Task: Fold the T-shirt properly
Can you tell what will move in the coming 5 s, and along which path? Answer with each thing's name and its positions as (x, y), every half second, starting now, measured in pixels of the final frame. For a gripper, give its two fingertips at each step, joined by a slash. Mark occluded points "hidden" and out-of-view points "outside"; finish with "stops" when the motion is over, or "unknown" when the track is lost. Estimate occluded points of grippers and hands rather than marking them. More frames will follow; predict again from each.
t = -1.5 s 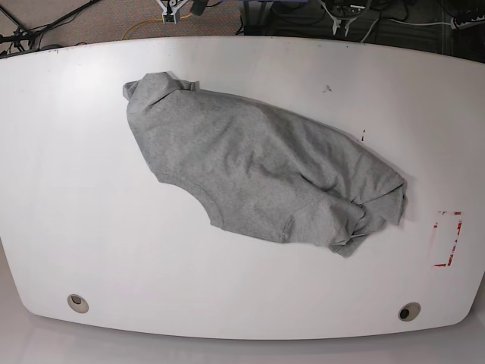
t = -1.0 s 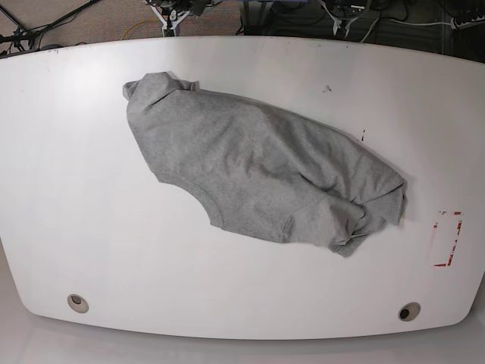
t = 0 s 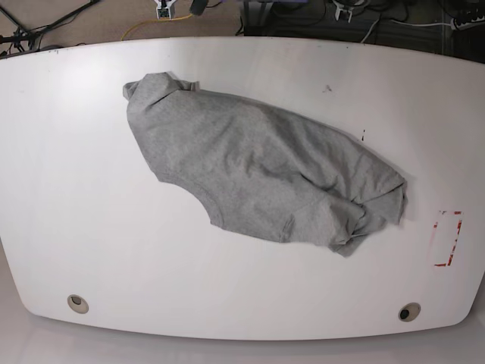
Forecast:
robot's left gripper: (342, 1)/outside outside outside (407, 20)/(395, 18) (425, 46)/(402, 44) (440, 64)/(415, 66) (445, 95)/(419, 99) (446, 115)/(419, 118) stops
robot's right gripper: outside outside outside outside (174, 47)/(166, 48) (170, 95)/(161, 96) (160, 152)/(151, 153) (179, 205)/(171, 207) (225, 217)/(206, 228) (244, 228)/(226, 238) (248, 226)/(230, 235)

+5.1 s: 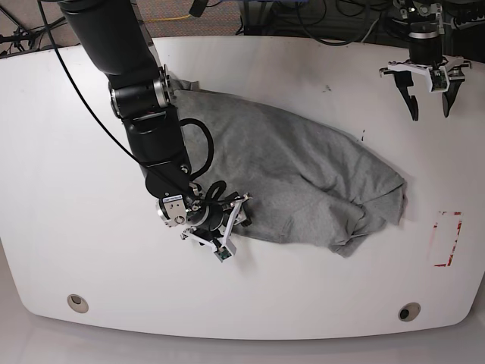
grey T-shirt: (262, 166) (262, 166) (262, 166) (262, 166) (262, 166) (263, 166) (263, 168) (256, 166) (243, 167) (229, 170) (224, 172)
robot's left gripper: (446, 116)/(419, 119) (445, 121)/(419, 124) (445, 123)/(419, 126) (440, 130)/(414, 133) (444, 138)/(418, 142) (460, 170)/(436, 178) (442, 174)/(420, 182) (430, 185)/(407, 191) (415, 194)/(393, 201) (404, 190)/(382, 196) (387, 194)/(366, 198)
robot's right gripper: (248, 226)/(230, 235) (249, 238)/(232, 247) (242, 236)/(224, 244) (237, 231)/(220, 239) (261, 226)/(244, 234) (254, 229)/(253, 229) (238, 238)/(237, 238) (186, 232)/(185, 233) (127, 228)/(126, 228) (113, 222)/(112, 222) (115, 221)/(113, 222)

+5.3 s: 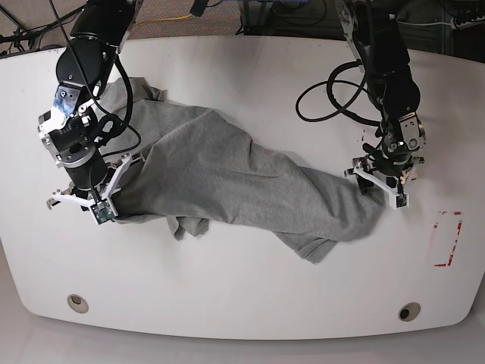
grey T-shirt: (224, 172) (222, 173) (221, 174) (220, 174) (220, 183) (235, 227) (274, 276) (276, 311) (274, 253) (269, 205) (267, 180)
robot's left gripper: (389, 192)/(367, 195) (394, 198)/(373, 203) (383, 211)/(362, 216) (361, 217)/(360, 217) (399, 224)/(398, 224) (452, 273)/(451, 273) outside outside (473, 282)/(471, 282) (459, 183)/(458, 183) (457, 130)/(456, 130)
robot's right gripper: (114, 221)/(113, 221) (115, 221)/(114, 221) (115, 221)/(114, 221) (115, 221)/(114, 222) (99, 242)/(98, 243) (76, 307)/(75, 307) outside outside (88, 299)/(87, 299) (101, 201)/(100, 201) (119, 144)/(118, 144)

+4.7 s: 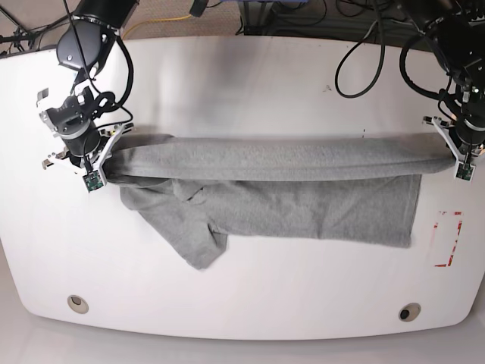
grey T-shirt: (267, 191) (267, 173) (268, 155) (268, 140) (268, 135) (267, 131) (265, 129) stops
robot's left gripper: (460, 163)/(459, 162) (456, 121)/(455, 121) (450, 97)/(449, 96) (460, 103)/(459, 103) (466, 101)/(454, 94) (471, 98)/(438, 76) (481, 108)/(448, 97) (461, 97)/(428, 87) (453, 90)/(422, 83) (444, 104)/(413, 96) (447, 132)/(415, 123)
robot's right gripper: (103, 178)/(102, 179) (127, 124)/(126, 125) (144, 85)/(132, 89) (115, 79)/(104, 82) (120, 65)/(104, 69) (117, 63)/(100, 68) (111, 63)/(94, 67) (115, 63)/(98, 66) stops

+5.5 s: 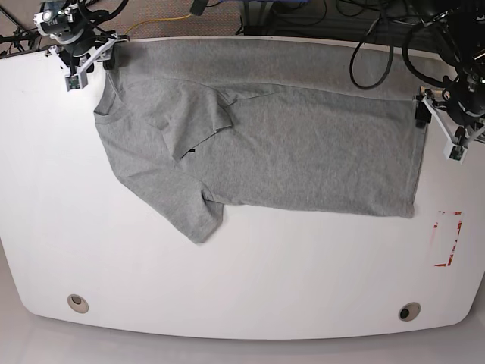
robot's left gripper: (455, 143)/(421, 132) (453, 137)/(420, 126) (453, 137)/(420, 126) (460, 141)/(426, 131) (471, 154)/(437, 146) (467, 192)/(435, 188) (437, 209)/(407, 210) (412, 215)/(385, 219) (411, 217)/(383, 219) (424, 219)/(395, 221) (416, 211)/(388, 212)
robot's right gripper: (110, 71)/(93, 73) (89, 103)/(65, 103) (92, 158)/(68, 156) (119, 191)/(97, 188) (140, 193)/(120, 190) (144, 193)/(143, 193) (143, 193)/(142, 193) (143, 193)/(142, 193) (139, 194)/(138, 194) stops

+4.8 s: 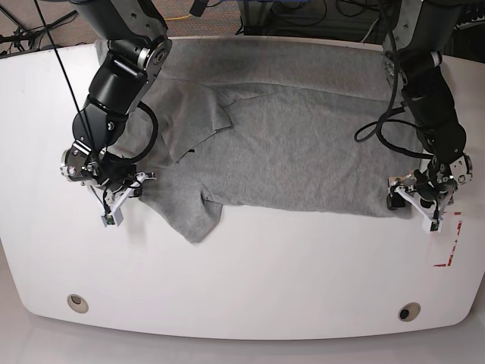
grey T-shirt: (262, 127) (262, 127) (262, 129) (263, 127) (264, 124) (265, 120) stops
robot's left gripper: (422, 211)/(394, 213) (412, 213)/(384, 216) (397, 214)/(396, 214) (404, 218)/(404, 218) (419, 193)/(418, 193) (424, 143)/(423, 142) (424, 131)/(423, 131) (424, 131)/(423, 131) (424, 131)/(423, 131) (425, 138)/(424, 137) (425, 147)/(424, 147)
robot's right gripper: (137, 195)/(136, 195) (137, 195)/(136, 195) (136, 197)/(136, 197) (117, 210)/(116, 210) (101, 191)/(100, 191) (93, 150)/(93, 150) (125, 165)/(104, 168) (176, 174)/(154, 180) (196, 164)/(176, 171) (184, 158)/(183, 159) (161, 182)/(160, 182)

